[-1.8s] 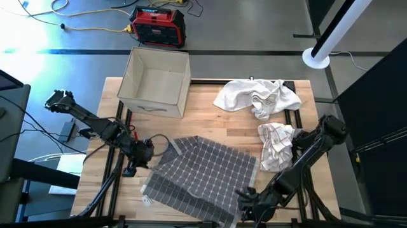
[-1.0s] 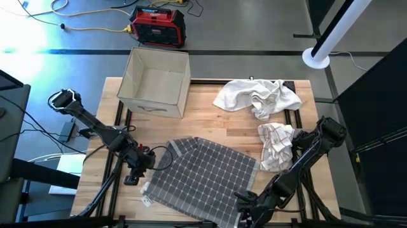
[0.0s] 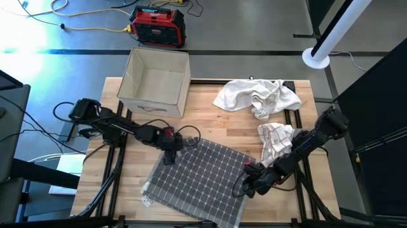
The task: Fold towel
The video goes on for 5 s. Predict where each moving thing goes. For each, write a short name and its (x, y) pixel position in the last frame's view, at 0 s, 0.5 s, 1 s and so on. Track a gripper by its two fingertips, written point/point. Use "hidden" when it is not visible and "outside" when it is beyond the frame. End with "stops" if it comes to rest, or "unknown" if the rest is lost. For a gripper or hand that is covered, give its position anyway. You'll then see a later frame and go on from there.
gray checked towel: (201, 179) (203, 176) (203, 174) (203, 175) (207, 178) (209, 178) (210, 178) (209, 178) (209, 178) (206, 176) (205, 175)
left gripper: (179, 156)/(182, 154) (175, 162)/(178, 159) (171, 171)/(177, 165) (176, 161)/(179, 158) (166, 148)/(169, 145) (172, 158)/(175, 154) (173, 164)/(177, 161) (166, 158)/(169, 155) (169, 167)/(172, 164) (165, 171)/(168, 168) (161, 163)/(167, 158)
right gripper: (245, 179)/(251, 173) (243, 171)/(250, 150) (240, 176)/(244, 156) (236, 179)/(237, 165) (239, 181)/(239, 169) (239, 178)/(240, 166) (239, 176)/(240, 163) (239, 177)/(239, 165) (239, 177)/(240, 165) (240, 176)/(240, 164) (243, 171)/(244, 157)

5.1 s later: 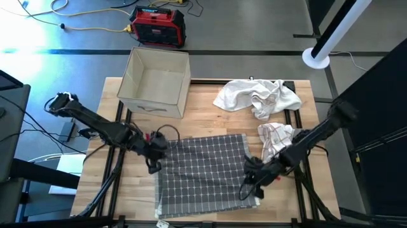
gray checked towel: (205, 175) (205, 175) (205, 175) (205, 175) (205, 175) (205, 175) (206, 172) (206, 157) (209, 154) (216, 167) (219, 183)
left gripper: (162, 161)/(168, 155) (163, 146)/(171, 138) (162, 145)/(172, 140) (162, 145)/(171, 140) (160, 144)/(163, 142) (160, 147)/(163, 145) (163, 147)/(166, 145) (165, 136)/(168, 134) (168, 141)/(171, 139) (172, 166)/(175, 164) (174, 183)/(176, 181)
right gripper: (244, 170)/(245, 155) (248, 138)/(250, 115) (239, 136)/(240, 121) (235, 137)/(237, 128) (237, 136)/(238, 133) (237, 137)/(238, 134) (238, 135)/(240, 133) (244, 126)/(246, 124) (251, 133)/(252, 130) (256, 154)/(257, 151) (263, 164)/(264, 161)

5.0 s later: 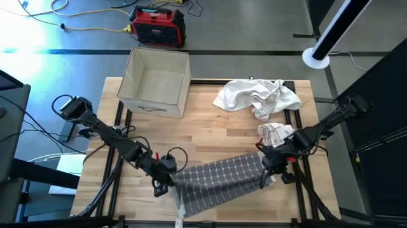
gray checked towel: (219, 183) (226, 186) (225, 187) (223, 186) (211, 168) (202, 156) (197, 152) (197, 152) (197, 152) (203, 150) (200, 147)
left gripper: (174, 183)/(176, 181) (182, 200)/(184, 198) (181, 201)/(185, 197) (179, 191)/(182, 188) (172, 172)/(175, 170) (163, 158)/(167, 153) (153, 149)/(160, 140) (147, 147)/(154, 140) (148, 153)/(156, 144) (153, 155)/(158, 146) (157, 154)/(162, 147)
right gripper: (263, 164)/(264, 161) (266, 166)/(267, 163) (265, 165)/(266, 158) (259, 161)/(260, 157) (249, 145)/(251, 142) (245, 133)/(248, 126) (241, 128)/(245, 117) (227, 139)/(230, 128) (225, 141)/(226, 133) (228, 136)/(229, 132) (213, 137)/(214, 133)

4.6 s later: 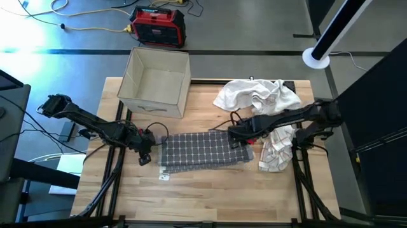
gray checked towel: (205, 149) (199, 147) (194, 144) (188, 142) (188, 142) (188, 142) (190, 141) stops
left gripper: (154, 155)/(159, 146) (158, 154)/(163, 147) (162, 154)/(167, 148) (167, 153)/(170, 149) (167, 150)/(172, 144) (167, 147)/(172, 140) (166, 144)/(170, 140) (167, 145)/(170, 140) (170, 143)/(173, 138) (172, 142)/(176, 136) (179, 150)/(181, 141)
right gripper: (228, 135)/(230, 132) (209, 137)/(210, 134) (189, 139)/(191, 136) (170, 141)/(172, 137) (181, 134)/(182, 127) (187, 128)/(188, 119) (193, 125)/(194, 120) (198, 124)/(200, 120) (199, 120)/(202, 115) (200, 117)/(203, 110) (206, 133)/(208, 126)

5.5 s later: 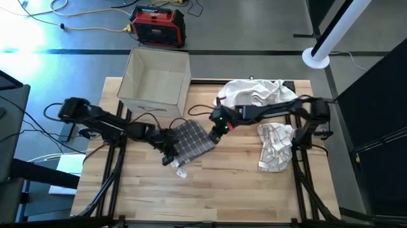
gray checked towel: (189, 142) (189, 142) (165, 153) (152, 153) (150, 154) (147, 156) stops
white checked towel: (277, 146) (277, 146) (277, 146) (277, 146) (277, 146) (277, 146) (277, 146) (277, 146) (277, 147) (275, 148) (265, 155)
left gripper: (177, 155)/(180, 146) (186, 143)/(189, 140) (165, 155)/(169, 151) (163, 155)/(167, 151) (173, 150)/(179, 147) (167, 149)/(178, 145) (168, 142)/(181, 139) (169, 138)/(183, 135) (168, 139)/(182, 136) (167, 138)/(181, 135) (169, 134)/(182, 129)
right gripper: (209, 134)/(211, 124) (218, 126)/(224, 113) (221, 129)/(225, 115) (220, 125)/(224, 113) (221, 123)/(226, 111) (226, 124)/(231, 111) (247, 135)/(250, 121) (260, 144)/(261, 133) (260, 147)/(262, 141) (257, 147)/(259, 144) (242, 130)/(244, 127)

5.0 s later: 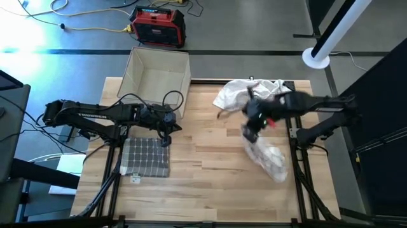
white checked towel: (265, 155) (223, 129) (202, 126) (204, 142) (211, 144) (212, 143) (212, 143) (213, 144) (214, 145) (213, 148) (213, 153)
left gripper: (169, 134)/(182, 129) (169, 134)/(182, 129) (167, 139)/(181, 135) (166, 142)/(181, 138) (170, 142)/(185, 138) (179, 153)/(193, 149) (197, 168)/(209, 162) (205, 169)/(214, 164) (211, 166)/(215, 164) (209, 152)/(212, 150) (206, 135)/(209, 133)
right gripper: (242, 130)/(244, 127) (243, 101)/(245, 98) (229, 115)/(231, 113) (226, 130)/(228, 127) (237, 122)/(239, 119) (242, 113)/(244, 111) (245, 110)/(247, 107) (247, 111)/(249, 109) (248, 113)/(250, 110) (249, 121)/(251, 117) (249, 130)/(252, 124)

